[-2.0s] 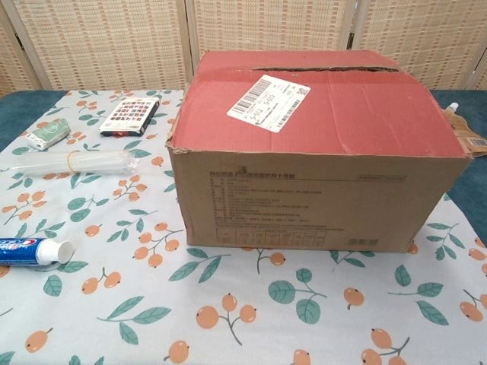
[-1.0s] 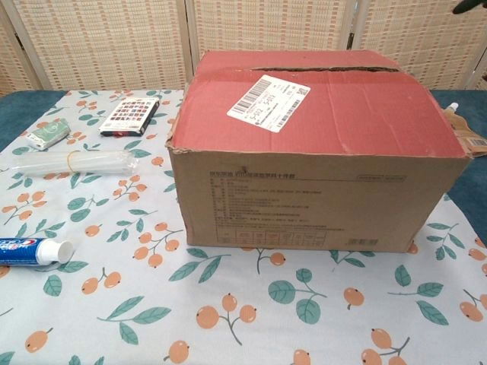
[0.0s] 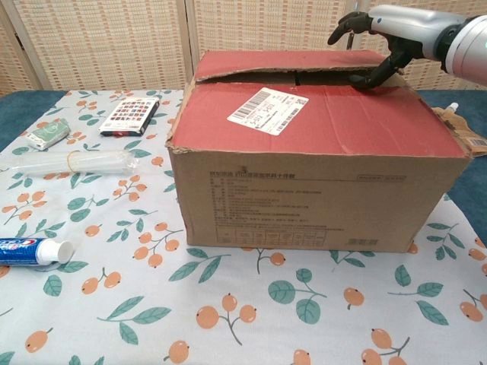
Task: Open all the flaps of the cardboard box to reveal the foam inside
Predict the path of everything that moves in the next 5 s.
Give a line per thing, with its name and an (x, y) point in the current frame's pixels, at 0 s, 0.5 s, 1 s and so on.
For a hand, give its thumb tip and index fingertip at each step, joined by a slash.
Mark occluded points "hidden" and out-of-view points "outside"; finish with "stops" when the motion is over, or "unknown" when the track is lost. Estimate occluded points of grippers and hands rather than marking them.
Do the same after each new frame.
red and brown cardboard box: (309, 152) (309, 148) (307, 135) (307, 135) (307, 135) (308, 142) (309, 152) stops
right robot hand: (350, 79)/(330, 43) (336, 52)/(321, 10) outside outside outside outside outside (441, 0)/(412, 0) (437, 9)/(400, 5) (409, 34)/(368, 27) (414, 40)/(368, 35)

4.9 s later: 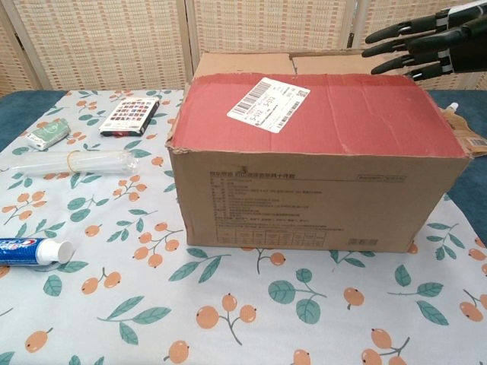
red and brown cardboard box: (309, 152) (313, 141) (319, 120) (312, 142) (312, 174) (313, 186) stops
right robot hand: (409, 46)/(366, 40) (435, 17)/(375, 13) outside outside (480, 74)/(485, 84) (438, 24)/(458, 61) (359, 62)/(383, 47) (318, 70)/(344, 56) (283, 84)/(309, 71) (268, 100)/(291, 88) (280, 103)/(302, 89)

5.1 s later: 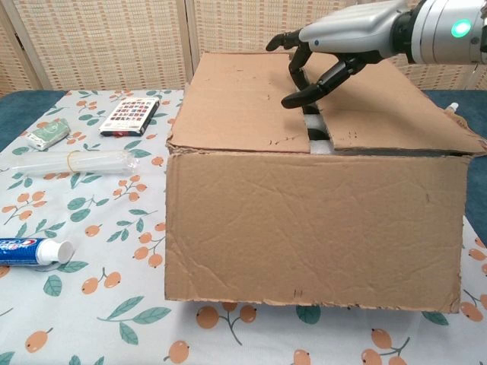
red and brown cardboard box: (314, 186) (316, 184) (320, 178) (325, 182) (318, 191) stops
left robot hand: outside outside outside outside outside (0, 53)/(6, 75) (59, 49)/(119, 84) (199, 30)/(231, 77) (275, 48)/(290, 91) (312, 65)/(320, 107) (309, 74)/(312, 114)
right robot hand: (283, 103)/(305, 89) (300, 69)/(323, 57) (362, 23)/(394, 29) outside outside outside outside outside outside outside outside

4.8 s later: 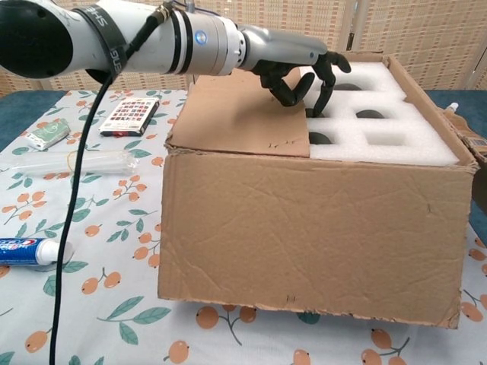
red and brown cardboard box: (318, 191) (318, 190) (317, 190) (317, 189) (316, 187) (313, 184) (313, 185) (308, 181) (301, 176) (310, 188) (310, 189)
left robot hand: (311, 75)/(315, 116) (304, 73)/(307, 111) (304, 64)/(305, 102) (300, 45)/(304, 81) (284, 22)/(294, 49) (260, 3)/(275, 19) (238, 0)/(251, 3) outside outside outside (56, 15)/(102, 1)

